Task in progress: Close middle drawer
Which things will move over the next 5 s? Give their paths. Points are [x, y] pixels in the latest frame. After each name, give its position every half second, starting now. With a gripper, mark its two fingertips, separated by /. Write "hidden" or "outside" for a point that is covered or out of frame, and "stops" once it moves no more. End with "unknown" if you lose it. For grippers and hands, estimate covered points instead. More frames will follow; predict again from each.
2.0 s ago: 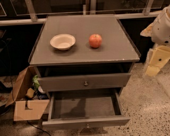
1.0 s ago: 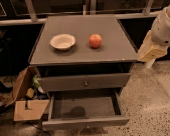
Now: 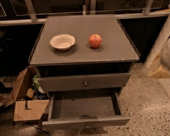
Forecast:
robot gripper: [147, 72]/[148, 75] [143, 95]/[144, 99] [138, 108]/[140, 112] [134, 113]/[135, 116] [129, 119]/[130, 121] [125, 122]/[127, 124] [119, 127]/[121, 130] [116, 129]/[118, 132] [113, 131]/[115, 134] [112, 131]/[114, 134] [112, 131]/[114, 133]

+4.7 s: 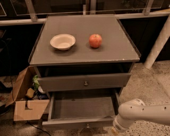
gray wooden drawer with metal knob: [85, 109] [85, 109] [85, 109] [85, 107] [85, 106] [85, 103] stops
robot gripper: [112, 131]/[113, 134] [111, 129]/[113, 132] [109, 125]/[111, 127] [106, 119]/[108, 121] [105, 117]/[107, 119] [104, 110]/[106, 112] [103, 106]/[105, 109] [108, 114]/[110, 116] [109, 116]/[111, 119] [108, 118]/[110, 121] [107, 119]/[109, 122]

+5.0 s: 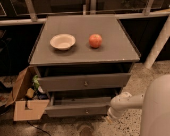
gray wooden drawer with metal knob: [85, 102] [85, 102] [85, 101] [85, 100] [85, 100] [84, 99] [84, 99] [84, 98] stops
robot gripper: [107, 119]/[109, 122] [105, 115]/[107, 117] [104, 112]/[106, 115] [104, 110]/[106, 113] [104, 108]/[106, 110] [104, 106]/[106, 108] [104, 104]/[107, 107] [104, 103]/[106, 105] [103, 101]/[105, 103] stops

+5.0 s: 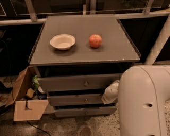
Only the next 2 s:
robot gripper: [102, 101]/[104, 103] [108, 107]/[110, 110] [113, 111]/[116, 114] [113, 112]/[116, 114] [113, 114]/[118, 112]

